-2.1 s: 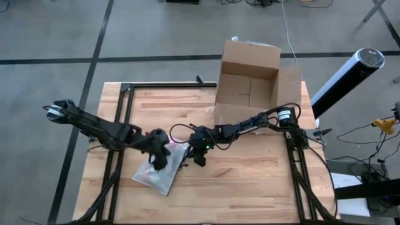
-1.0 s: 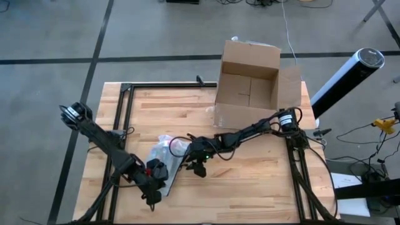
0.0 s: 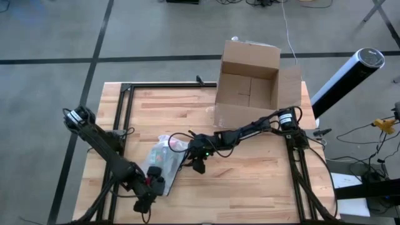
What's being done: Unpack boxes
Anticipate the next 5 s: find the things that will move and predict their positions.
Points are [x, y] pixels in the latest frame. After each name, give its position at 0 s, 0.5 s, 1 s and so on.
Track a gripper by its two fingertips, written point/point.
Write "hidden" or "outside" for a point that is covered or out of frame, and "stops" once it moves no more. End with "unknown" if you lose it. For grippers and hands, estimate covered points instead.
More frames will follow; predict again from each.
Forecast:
clear plastic bag of parts: [160, 165] [161, 159] [162, 156] [162, 156] [162, 156] [161, 156] [161, 156] [161, 155] [163, 154] [165, 153] [166, 151]
robot's left gripper: [159, 190]/[155, 202] [164, 178]/[161, 192] [167, 181]/[166, 184] [168, 186]/[168, 186] [169, 188]/[169, 188] [169, 188]/[169, 188] [168, 190]/[168, 190] [164, 196]/[164, 196] [163, 197]/[163, 197] [174, 176]/[174, 176] [179, 164]/[179, 173]
robot's right gripper: [187, 165]/[187, 160] [187, 164]/[188, 159] [186, 164]/[187, 159] [186, 158]/[187, 152] [182, 160]/[183, 154] [182, 161]/[182, 158] [186, 156]/[186, 156] [190, 148]/[190, 148] [195, 138]/[195, 138] stops

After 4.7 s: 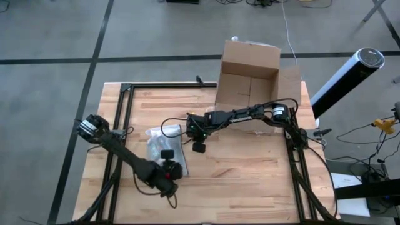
clear plastic bag of parts: [166, 152] [166, 151] [169, 157] [169, 168] [160, 179] [152, 173] [148, 156] stops
cardboard box: [252, 87] [252, 87] [252, 87] [252, 87] [252, 87] [252, 87] [252, 87] [251, 86] [248, 83] [239, 84] [219, 79]
robot's left gripper: [178, 167]/[178, 169] [178, 162]/[178, 175] [179, 176]/[179, 178] [177, 193]/[177, 193] [163, 210]/[163, 210] [167, 195]/[167, 195] [165, 165]/[165, 165] [173, 141]/[177, 146] [176, 128]/[183, 137] [176, 127]/[183, 136] [172, 115]/[181, 121]
robot's right gripper: [194, 139]/[194, 139] [193, 140]/[193, 140] [193, 141]/[193, 141] [193, 139]/[193, 139] [193, 131]/[193, 131] [192, 132]/[192, 132] [206, 103]/[206, 103] [221, 102]/[223, 96] [224, 112]/[226, 107] [221, 109]/[221, 109] [204, 86]/[204, 86]

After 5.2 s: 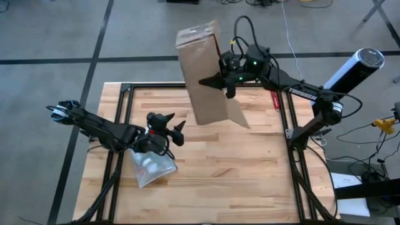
cardboard box: [208, 75] [198, 68] [191, 67] [188, 75] [185, 83] [180, 92] [179, 94] [193, 99] [197, 103] [211, 140] [216, 149]
robot's left gripper: [175, 114]/[184, 121] [177, 115]/[181, 120] [183, 114]/[184, 121] [180, 112]/[182, 120] [183, 120]/[182, 125] [180, 134]/[180, 134] [179, 137]/[179, 137] [183, 144]/[183, 144] [184, 150]/[184, 150] [183, 161]/[183, 161] [184, 164]/[184, 164]
robot's right gripper: [200, 82]/[200, 82] [204, 65]/[204, 65] [209, 61]/[209, 61] [212, 66]/[212, 66] [209, 69]/[209, 69] [199, 85]/[199, 85] [213, 71]/[204, 69] [220, 50]/[213, 47] [218, 48]/[216, 46] [226, 42]/[226, 41] [219, 83]/[219, 80]

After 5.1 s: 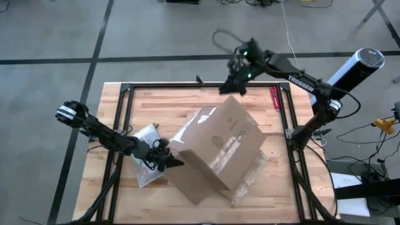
cardboard box: [216, 149] [217, 149] [219, 150] [221, 151] [225, 149] [227, 148] [227, 148] [227, 148] [223, 150] [221, 152] [221, 153]
robot's left gripper: [184, 164]/[184, 164] [183, 161]/[183, 161] [184, 160]/[184, 160] [180, 173]/[180, 174] [185, 162]/[185, 164] [198, 133]/[200, 142] [203, 133]/[205, 143] [203, 134]/[206, 144] [200, 139]/[203, 147] stops
robot's right gripper: [219, 93]/[219, 89] [218, 123]/[217, 121] [220, 133]/[220, 133] [221, 134]/[221, 134] [222, 134]/[222, 134] [215, 130]/[215, 130] [217, 109]/[217, 109] [246, 89]/[246, 89] [262, 91]/[262, 91] [258, 92]/[258, 92] [238, 90]/[238, 90]

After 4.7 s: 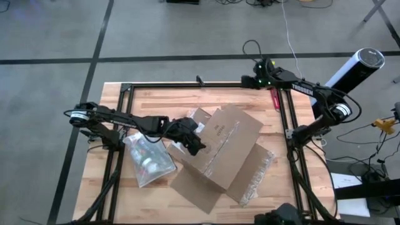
red utility knife: [275, 99] [275, 99] hidden hidden hidden hidden [260, 100] [246, 102] [246, 102] [250, 103] [263, 105]
robot's right gripper: [247, 86]/[247, 86] [249, 95]/[249, 95] [268, 100]/[268, 100] [272, 101]/[272, 101] [278, 98]/[278, 98] [278, 103]/[278, 103] [258, 106]/[258, 106] [249, 94]/[249, 94] [239, 95]/[246, 93] [239, 104]/[246, 101] [242, 101]/[242, 101]

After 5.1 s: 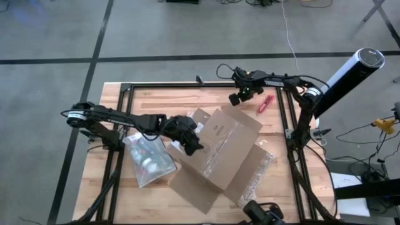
red utility knife: [265, 105] [268, 106] [268, 106] [268, 106] [268, 106] [266, 107] [264, 108] [253, 102] [241, 97] [231, 101] [220, 107]
robot's left gripper: [199, 140]/[203, 147] [199, 139]/[203, 146] [200, 138]/[203, 146] [200, 138]/[203, 147] [200, 139]/[203, 147] [200, 139]/[203, 147] [200, 139]/[204, 147] [201, 139]/[204, 146] [208, 129]/[209, 137] [211, 109]/[212, 114] [212, 109]/[214, 110]
robot's right gripper: [242, 100]/[242, 100] [250, 95]/[251, 95] [259, 103]/[269, 105] [264, 104]/[272, 111] [263, 109]/[269, 112] [263, 109]/[266, 110] [260, 108]/[261, 108] [254, 107]/[254, 107] [240, 99]/[240, 99] [228, 113]/[228, 113] [219, 119]/[219, 119]

